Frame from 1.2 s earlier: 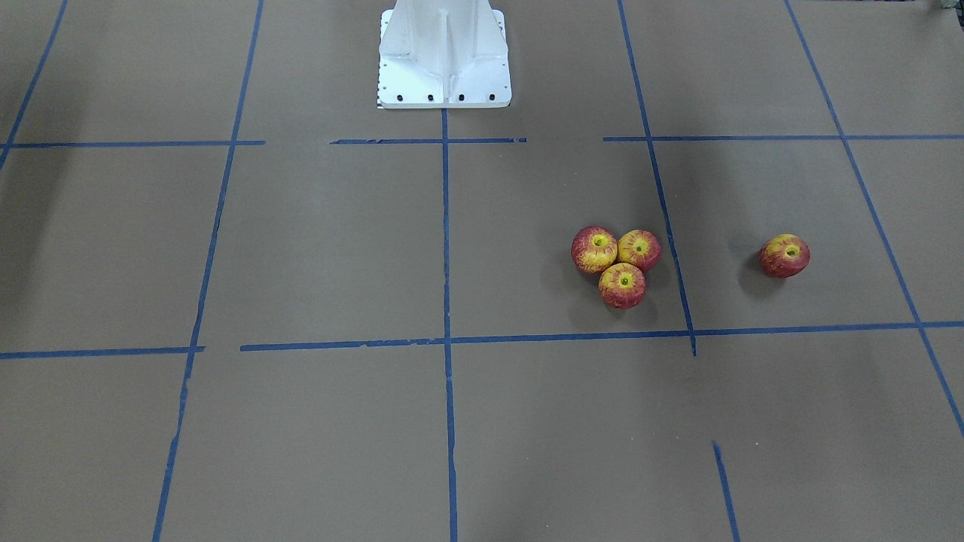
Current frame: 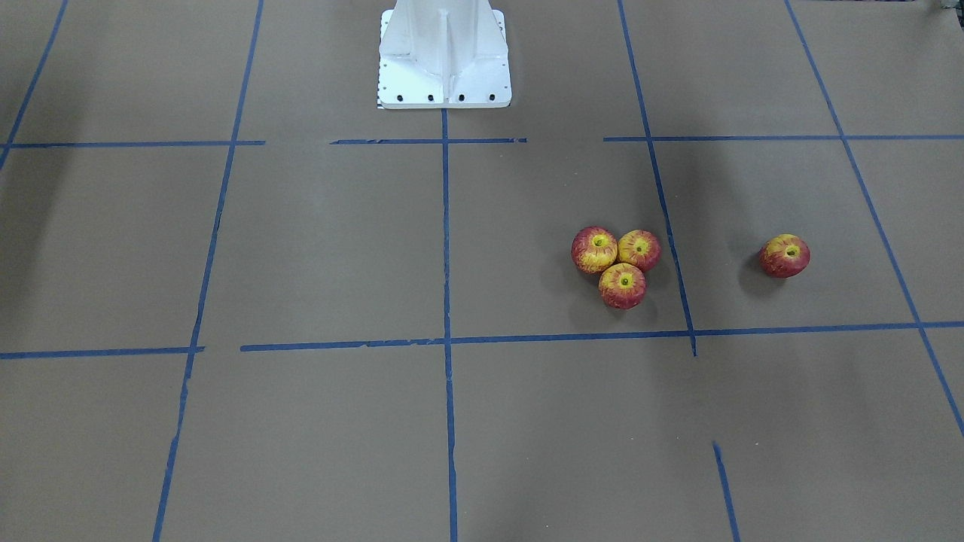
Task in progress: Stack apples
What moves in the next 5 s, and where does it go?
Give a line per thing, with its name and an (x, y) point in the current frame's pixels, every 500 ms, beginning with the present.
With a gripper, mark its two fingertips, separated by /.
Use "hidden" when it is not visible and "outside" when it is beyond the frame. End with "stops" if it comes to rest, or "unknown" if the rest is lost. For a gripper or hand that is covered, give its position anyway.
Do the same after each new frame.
red-yellow apple: (785, 256) (785, 256) (785, 256) (785, 256) (785, 256) (773, 250) (740, 244) (670, 250) (638, 248) (635, 246) (631, 244)
robot's left gripper: outside (889, 252)/(832, 241) (840, 260)/(786, 249) (813, 265)/(761, 253) (810, 264)/(761, 253) (799, 261)/(760, 253) (753, 254)/(711, 248) (680, 259)/(639, 257) (651, 256)/(611, 253) (644, 253)/(605, 250) (646, 251)/(602, 248)

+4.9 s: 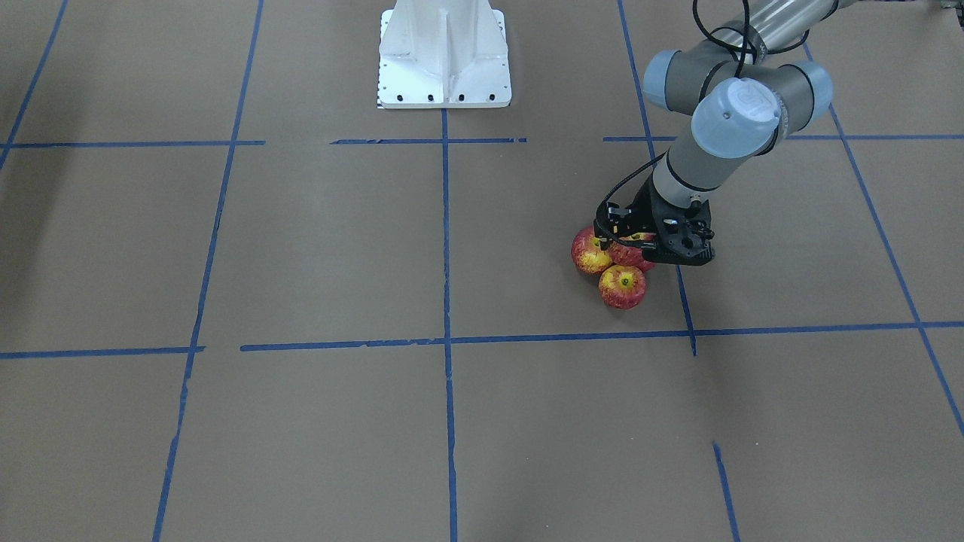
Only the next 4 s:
robot's left gripper: (645, 252)/(603, 249) (656, 251)/(604, 247) (813, 262)/(748, 259) outside/(957, 216) outside outside outside outside outside

